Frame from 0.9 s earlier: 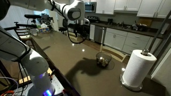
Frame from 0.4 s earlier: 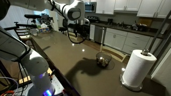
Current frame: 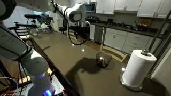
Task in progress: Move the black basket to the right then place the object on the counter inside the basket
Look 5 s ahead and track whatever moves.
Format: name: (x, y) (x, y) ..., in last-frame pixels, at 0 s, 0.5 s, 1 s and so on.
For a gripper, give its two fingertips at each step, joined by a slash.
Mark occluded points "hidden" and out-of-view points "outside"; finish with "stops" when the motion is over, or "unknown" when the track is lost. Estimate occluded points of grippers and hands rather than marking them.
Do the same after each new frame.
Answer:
black wire basket: (103, 59) (103, 59) (103, 59) (104, 60) (105, 60) (106, 60) stops
gripper: (84, 42)/(78, 39) (85, 46)/(80, 44) (89, 51)/(84, 50) (92, 54)/(87, 53) (96, 55)/(91, 54) (99, 56)/(95, 54) (100, 56)/(96, 54) (98, 54)/(94, 53) (96, 56)/(92, 55) (97, 59)/(93, 57) (98, 58)/(94, 56)

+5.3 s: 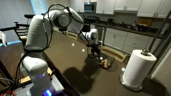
small dark coffee pod: (97, 59) (97, 59) (97, 59) (97, 59) (97, 58) (97, 56) (97, 50) (100, 48) (102, 49) (104, 52) (104, 56)
gripper: (98, 57)/(94, 56) (98, 57)/(94, 56) (99, 58)/(94, 57) (98, 59)/(96, 58) (98, 59)/(97, 59) (97, 56)/(96, 56) (97, 51)/(96, 51) (102, 48)/(101, 47) (102, 50)/(102, 50) (104, 52)/(104, 51) (104, 52)/(103, 50)

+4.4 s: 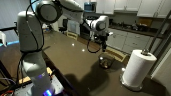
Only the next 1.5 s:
small dark coffee pod: (104, 51) (104, 55) (104, 59) (104, 62)
gripper: (104, 52)/(103, 51) (104, 52)/(103, 51) (104, 52)/(103, 49) (104, 50)/(102, 47)

